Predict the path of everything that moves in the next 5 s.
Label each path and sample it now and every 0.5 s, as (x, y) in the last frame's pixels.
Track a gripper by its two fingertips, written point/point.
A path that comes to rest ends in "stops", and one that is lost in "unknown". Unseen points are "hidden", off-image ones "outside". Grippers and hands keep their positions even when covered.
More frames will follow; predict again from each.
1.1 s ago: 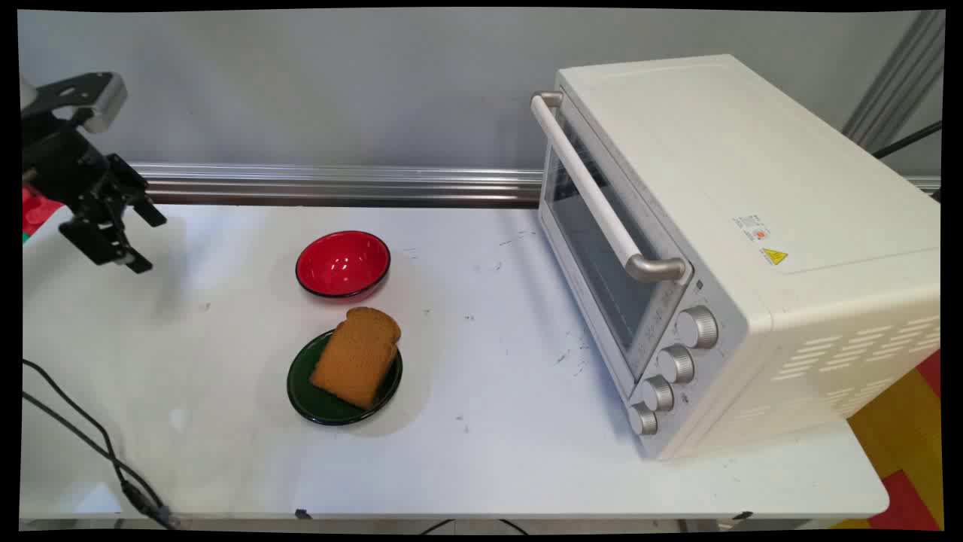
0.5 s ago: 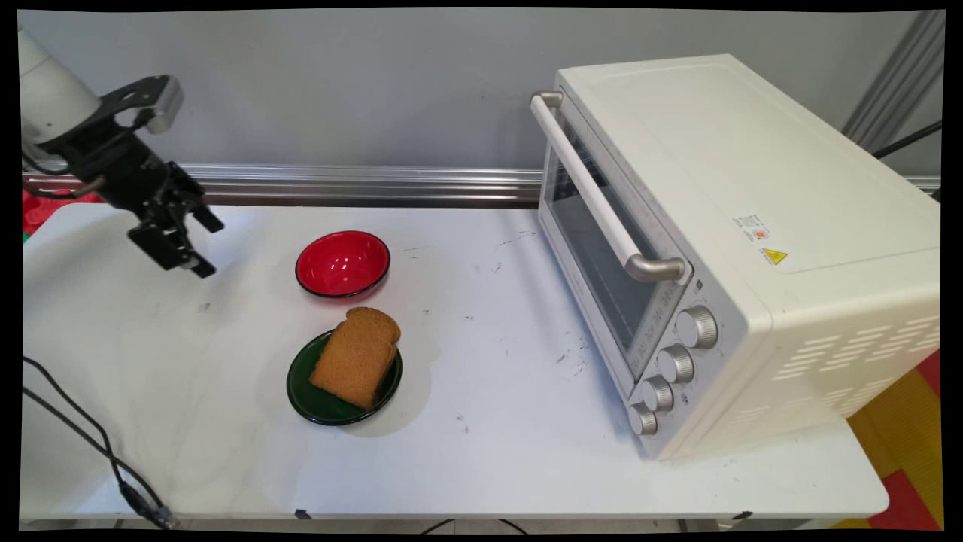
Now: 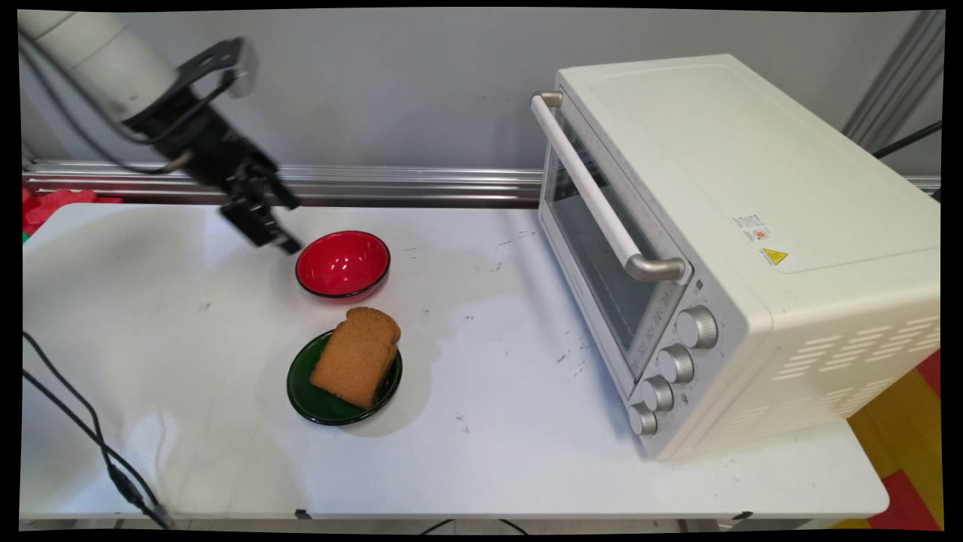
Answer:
toaster oven glass door with handle: (600, 236) (600, 236) (600, 236) (600, 236) (600, 236) (600, 236) (600, 236) (600, 236) (597, 238) (582, 244) (565, 251)
black robot gripper: (296, 248)/(295, 203) (414, 192)/(403, 150) (515, 137)/(497, 104) (562, 129)/(542, 99) (574, 134)/(556, 102) (577, 142)/(561, 110) (585, 151)/(570, 118) (592, 160)/(577, 127) (590, 172)/(574, 138) (562, 189)/(548, 154) (533, 207)/(521, 171)

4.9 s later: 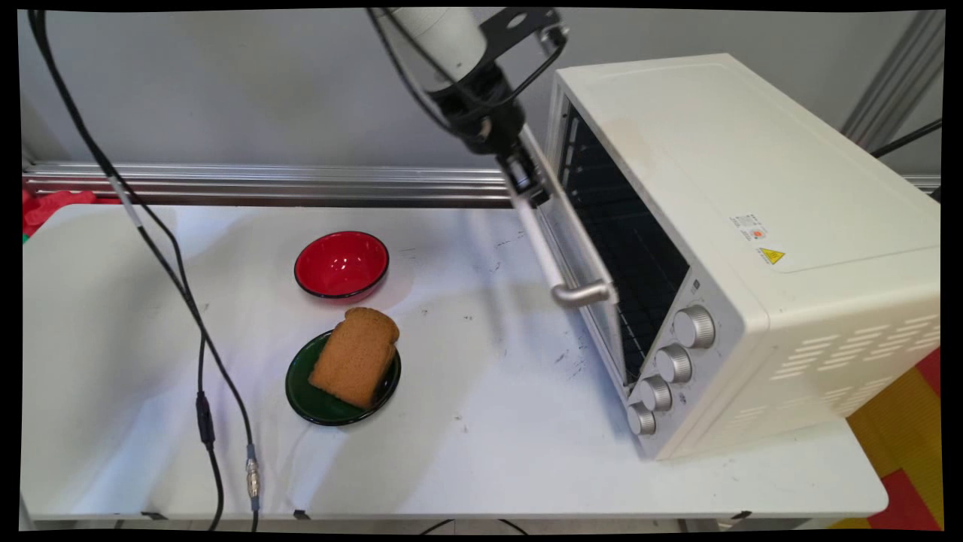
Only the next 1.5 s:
toaster oven glass door with handle: (572, 248) (549, 259) (532, 269) (521, 277)
black robot gripper: (542, 202)/(530, 166) (510, 223)/(500, 187) (486, 243)/(477, 208) (468, 259)/(459, 221)

